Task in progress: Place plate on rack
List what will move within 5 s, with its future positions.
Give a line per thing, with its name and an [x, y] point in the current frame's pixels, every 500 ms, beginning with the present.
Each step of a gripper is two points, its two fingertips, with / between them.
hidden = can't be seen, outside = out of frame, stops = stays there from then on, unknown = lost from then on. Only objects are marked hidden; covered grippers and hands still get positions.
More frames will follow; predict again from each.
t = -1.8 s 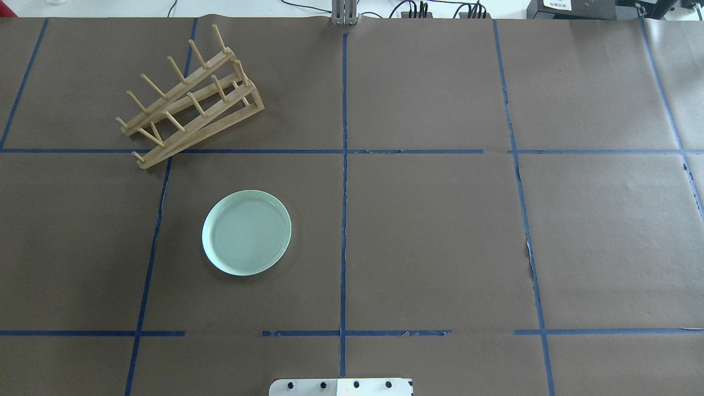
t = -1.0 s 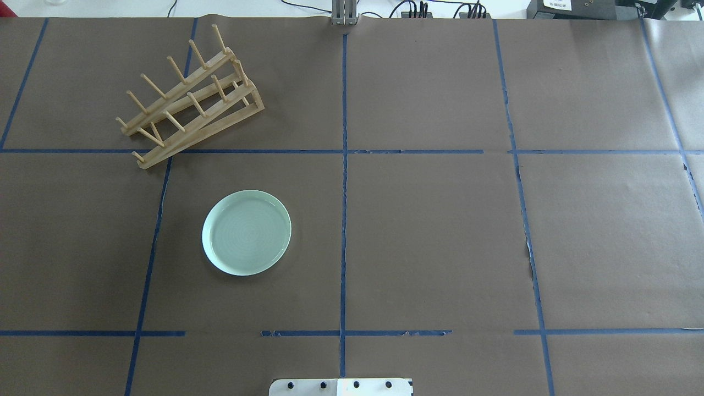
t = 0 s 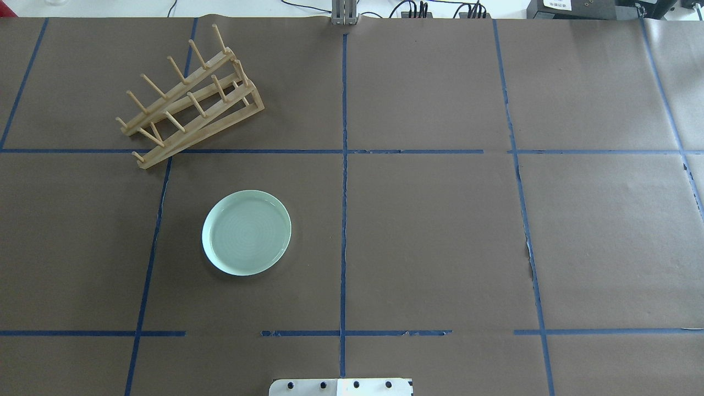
pale green plate: [246, 232] [246, 232] [246, 232] [246, 232] [246, 232] [246, 232] [244, 231] [240, 230] [247, 214] [256, 196] [271, 107]
robot's left gripper: outside [69, 95]/[112, 96] [196, 151]/[241, 140] [248, 190]/[288, 176] [260, 219]/[297, 206] [275, 220]/[289, 215] [279, 219]/[286, 217] [279, 220]/[281, 219] [281, 218]/[282, 218] [295, 176]/[296, 176] [301, 63]/[302, 62]

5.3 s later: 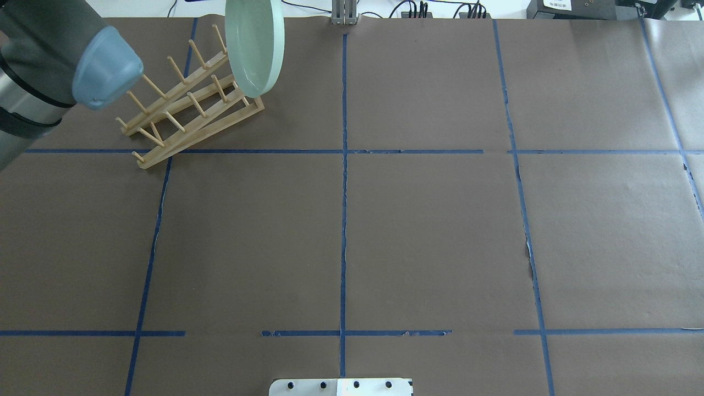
pale green plate: [254, 38] [218, 21] [182, 3] [198, 0] [203, 2] [207, 12] [209, 28] [214, 43] [219, 51] stops
robot's left gripper: outside outside outside outside outside outside outside [211, 8]/[212, 7] [206, 18]/[213, 1] [178, 37]/[196, 5] [92, 64]/[130, 55]

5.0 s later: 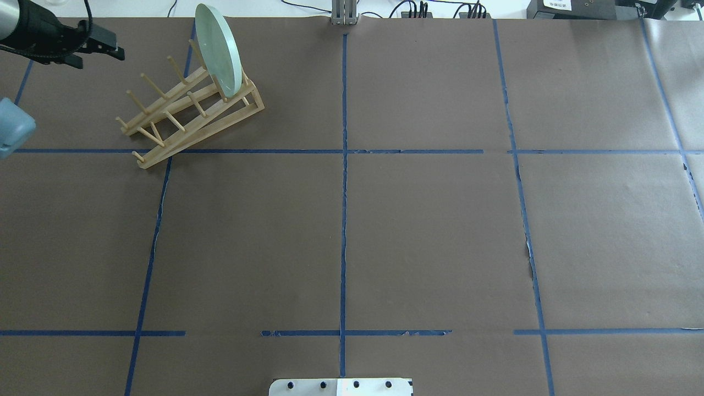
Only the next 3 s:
robot's left gripper: [85, 64]/[123, 56] outside outside outside outside outside outside

